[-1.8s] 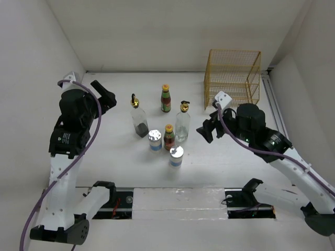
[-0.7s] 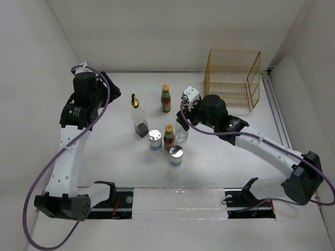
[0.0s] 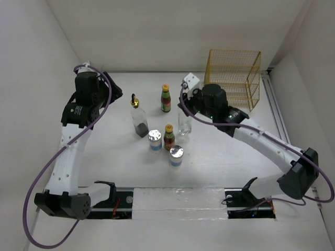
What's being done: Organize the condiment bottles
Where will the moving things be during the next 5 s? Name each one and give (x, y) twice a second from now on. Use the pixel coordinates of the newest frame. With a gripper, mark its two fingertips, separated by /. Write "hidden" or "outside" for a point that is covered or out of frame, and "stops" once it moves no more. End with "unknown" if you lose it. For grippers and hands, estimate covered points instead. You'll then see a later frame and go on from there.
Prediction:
empty clear glass bottle with gold pourer: (185, 116) (213, 59) (221, 44) (231, 48) (232, 43) (231, 41) (230, 40) (225, 52) (221, 64) (219, 67) (217, 68)
robot's left gripper: (109, 96)/(120, 89) (110, 97)/(121, 90) (109, 99)/(120, 92) (109, 102)/(120, 95) stops
robot's right gripper: (179, 103)/(184, 98) (212, 24)/(221, 20) (220, 19)/(229, 16) (230, 14)/(238, 12) (233, 15)/(241, 13) (234, 6)/(242, 5) (236, 5)/(244, 4) (230, 19)/(236, 18) (224, 42)/(231, 41) (216, 51)/(222, 49) (213, 53)/(224, 50)

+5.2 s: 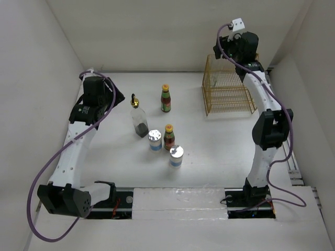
glass pourer bottle with dark contents: (139, 119) (139, 119) (139, 119) (139, 119) (139, 119) (150, 110) (212, 76) (256, 58) (265, 51) (261, 46) (256, 44)
robot's left gripper: (111, 102)/(122, 94) (105, 89)/(115, 81) (100, 80)/(110, 72) (102, 83)/(113, 74) (107, 89)/(117, 82) (104, 87)/(115, 79) (102, 81)/(113, 74) (104, 82)/(115, 74) (107, 84)/(117, 77) stops
robot's right gripper: (214, 48)/(227, 43) (218, 44)/(218, 44) (150, 113)/(157, 97) (132, 113)/(139, 97) (127, 109)/(130, 103) (129, 93)/(133, 87) (195, 22)/(202, 18) (258, 25)/(265, 24) (263, 25)/(270, 24) (263, 14)/(270, 13) (257, 13)/(263, 12)

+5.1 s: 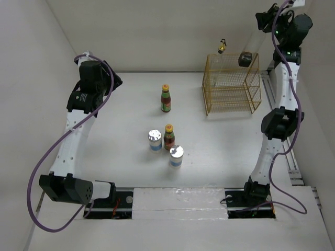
glass pourer bottle with dark contents: (254, 44) (255, 47) (254, 47) (252, 45) (251, 45) (241, 66) (237, 70) stops
sauce bottle with yellow cap: (165, 99) (165, 99) (165, 99) (165, 99) (165, 99) (165, 99) (165, 99) (165, 99) (165, 99) (166, 99) (176, 92)
robot's left gripper: (109, 85)/(119, 78) (110, 88)/(120, 81) (111, 91)/(121, 84) (110, 91)/(120, 84) (111, 91)/(121, 84) (111, 91)/(121, 84) (112, 93)/(122, 86) (116, 90)/(120, 87) (120, 90)/(124, 88) (122, 93)/(127, 90) (124, 93)/(132, 88)
robot's right gripper: (257, 13)/(264, 12) (256, 19)/(262, 17) (254, 20)/(262, 18) (248, 16)/(255, 13) (250, 14)/(257, 11) (239, 45)/(245, 43) (235, 55)/(248, 52) (238, 43)/(239, 43) (171, 96)/(182, 86) (159, 93)/(164, 88) (167, 84)/(172, 80)

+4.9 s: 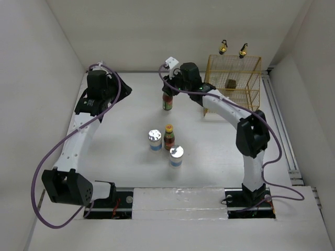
sauce bottle with yellow cap: (167, 97) (220, 64) (223, 75) (220, 85) stops
sauce bottle with yellow cap: (169, 138) (169, 138) (169, 138) (169, 138) (169, 138) (169, 138) (169, 138) (172, 129) (199, 85) (252, 69) (256, 70)
robot's left gripper: (123, 93)/(131, 89) (140, 90)/(149, 88) (142, 91)/(150, 88) (142, 91)/(151, 88) (142, 91)/(151, 88) (143, 90)/(145, 89) (138, 89)/(147, 87) stops
robot's right gripper: (163, 88)/(168, 84) (219, 50)/(226, 47) (225, 61)/(232, 59) (218, 75)/(225, 73) (213, 80)/(229, 76) (189, 100)/(195, 94) (167, 134)/(175, 120) (165, 128)/(168, 122) (196, 73)/(202, 68) (256, 49)/(264, 48) (258, 51)/(266, 50)

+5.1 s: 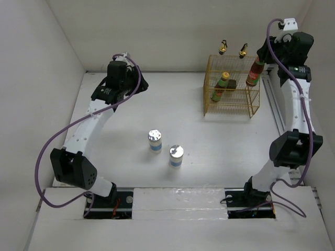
sauce bottle with yellow cap: (256, 71) (249, 74) (240, 84) (236, 89) stops
silver-lidded shaker with blue label: (176, 156) (176, 156) (176, 156) (176, 156) (176, 156) (177, 155) (197, 125) (225, 91) (226, 95) (223, 100) (223, 100)
robot's left gripper: (139, 87)/(148, 84) (140, 87)/(149, 85) (140, 88)/(149, 85) (141, 87)/(148, 85) (137, 91)/(147, 88) (134, 96)/(144, 93) (134, 96)/(144, 93) (136, 96)/(146, 93) (138, 97)/(147, 94) (138, 97)/(148, 95) (140, 92)/(143, 91)
robot's right gripper: (258, 51)/(266, 50) (252, 55)/(259, 55) (239, 76)/(246, 76) (240, 65)/(254, 62) (178, 147)/(185, 129) (170, 158)/(175, 145) (188, 115)/(197, 106) (220, 86)/(231, 81) (221, 87)/(231, 83) (214, 93)/(229, 87) (197, 99)/(201, 96)

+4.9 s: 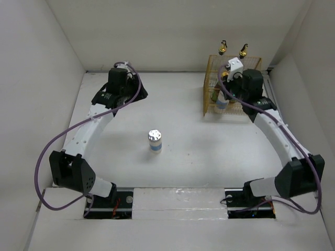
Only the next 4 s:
silver-lidded shaker with blue label: (155, 141) (155, 141) (157, 135) (218, 94) (248, 86) (247, 93) (243, 98) (242, 100) (241, 100)
robot's left gripper: (138, 96)/(147, 93) (136, 90)/(146, 87) (131, 90)/(142, 86) (150, 95)/(161, 93) (179, 105)/(192, 107) (178, 103)/(191, 106) (177, 102)/(190, 105) (169, 95)/(183, 96) (148, 81)/(165, 79)
robot's right gripper: (219, 88)/(220, 88) (160, 149)/(165, 133) (150, 142)/(154, 131) (221, 74)/(234, 68) (248, 83)/(262, 81) (243, 87)/(255, 86) (238, 95)/(250, 95) (237, 94)/(255, 93) (221, 113)/(239, 101)

